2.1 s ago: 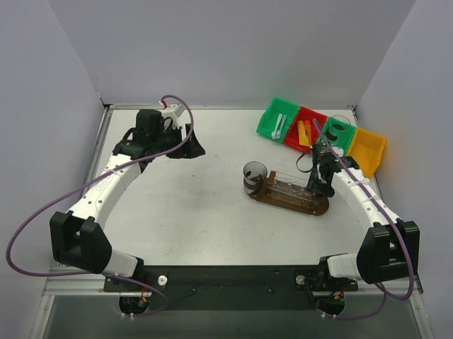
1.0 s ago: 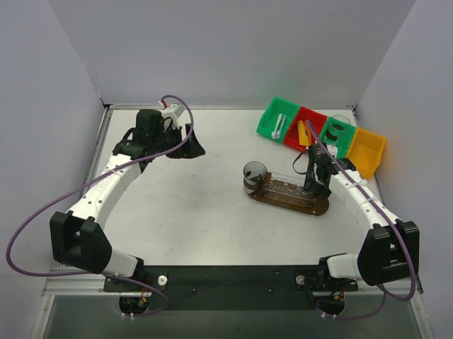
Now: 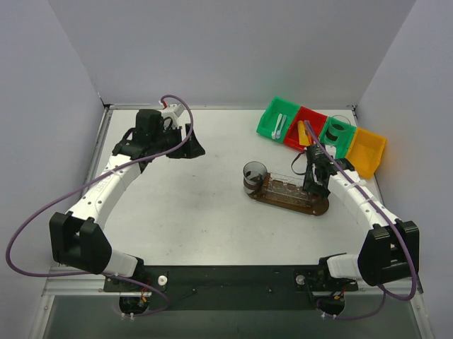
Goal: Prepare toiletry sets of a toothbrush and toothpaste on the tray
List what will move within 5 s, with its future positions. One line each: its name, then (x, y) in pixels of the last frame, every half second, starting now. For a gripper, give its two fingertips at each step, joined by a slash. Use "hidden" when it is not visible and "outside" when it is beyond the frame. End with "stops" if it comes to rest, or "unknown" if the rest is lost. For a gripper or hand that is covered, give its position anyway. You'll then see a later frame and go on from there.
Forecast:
left gripper: (205, 153)/(200, 148) (205, 153)/(200, 149) (205, 154)/(200, 150) (205, 154)/(200, 150) (204, 153)/(200, 149) (202, 148)/(198, 144) (200, 136)/(196, 132) (199, 124)/(194, 121) (198, 119)/(194, 116) stops
right gripper: (304, 191)/(310, 194) (303, 191)/(311, 195) (303, 191)/(313, 196) (304, 186)/(317, 191) (310, 171)/(323, 176) (324, 147)/(336, 153) (333, 138)/(344, 146) (342, 129)/(350, 140) (342, 121)/(350, 133) (339, 124)/(346, 135) (338, 128)/(344, 136)

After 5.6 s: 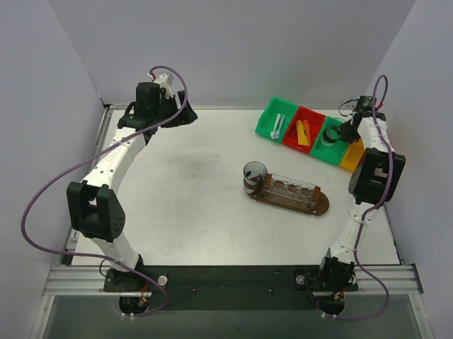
clear cup with brown band: (333, 132) (334, 126) (307, 126) (285, 127) (256, 133) (223, 143) (213, 156) (208, 157) (203, 159) (202, 161) (198, 160)
left gripper: (197, 117)/(193, 114) (199, 118)/(195, 114) (207, 123)/(202, 119) (223, 123)/(217, 118) (222, 128)/(217, 123) (208, 138)/(203, 134) (207, 149)/(202, 144) (204, 151)/(199, 147) (199, 152)/(195, 150) (194, 156)/(191, 156) (190, 155)/(187, 157)
right gripper: (339, 131)/(343, 136) (340, 128)/(344, 132) (316, 129)/(320, 132) (293, 128)/(297, 131) (263, 131)/(267, 134) (230, 139)/(233, 141) (219, 151)/(223, 153) (214, 152)/(218, 154) (208, 154)/(212, 156) (204, 152)/(210, 153) (203, 151)/(208, 152)

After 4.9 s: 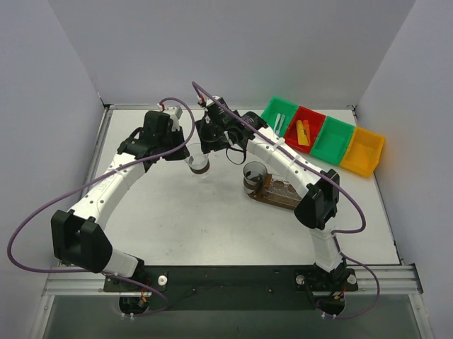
clear cup with brown band: (198, 160) (198, 160) (198, 159) (203, 153) (248, 148) (329, 149) (335, 181) (334, 194) (333, 195) stops
left gripper: (190, 155)/(187, 157) (190, 155)/(187, 157) (190, 154)/(187, 155) (191, 143)/(188, 147) (192, 134)/(188, 142) (192, 137)/(188, 145) (193, 140)/(188, 148) stops
right gripper: (203, 151)/(209, 152) (201, 151)/(206, 152) (203, 154)/(207, 154) (210, 149)/(213, 150) (256, 146)/(260, 148) (338, 151)/(341, 155) (344, 180)/(347, 184) (342, 193)/(345, 197) (340, 195)/(343, 199) stops

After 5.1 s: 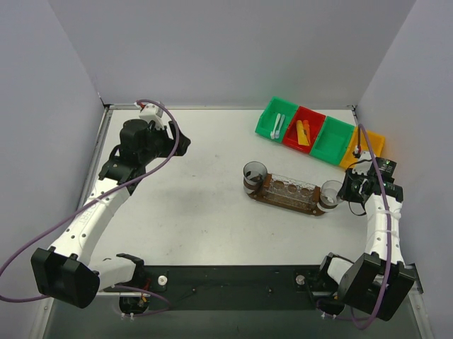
right gripper: (337, 196)/(340, 199) (337, 195)/(340, 199) (336, 195)/(340, 199) (336, 195)/(340, 198) (336, 195)/(340, 198) (336, 195)/(339, 198) (335, 195)/(339, 198) (333, 193)/(341, 197) (336, 188)/(344, 192) (339, 182)/(347, 186) (322, 144)/(333, 148)

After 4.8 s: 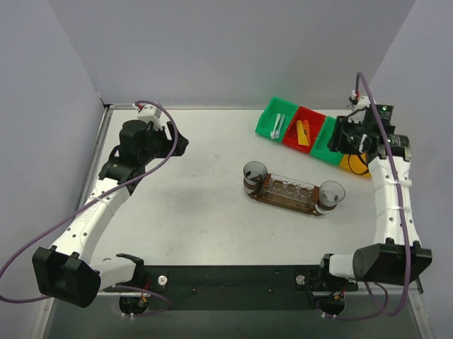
yellow toothpaste tube: (302, 133) (302, 133) (302, 133) (302, 133) (301, 133) (301, 132) (301, 132) (300, 131) (298, 124) (296, 115) (284, 123)
left gripper: (189, 143)/(184, 150) (185, 137)/(182, 145) (182, 131)/(179, 140) (181, 128)/(179, 135) (181, 124)/(179, 131) (183, 124)/(180, 131) (182, 124)/(180, 130) (182, 124)/(180, 130) (189, 125)/(184, 132) (199, 127)/(190, 134) (219, 144)/(207, 150)
right gripper: (328, 146)/(338, 151) (311, 140)/(323, 143) (294, 134)/(307, 134) (294, 133)/(308, 135) (295, 133)/(308, 135) (293, 135)/(306, 137) (294, 135)/(304, 137) (294, 136)/(301, 137) (295, 129)/(301, 131) (296, 120)/(301, 122) (285, 129)/(290, 131)

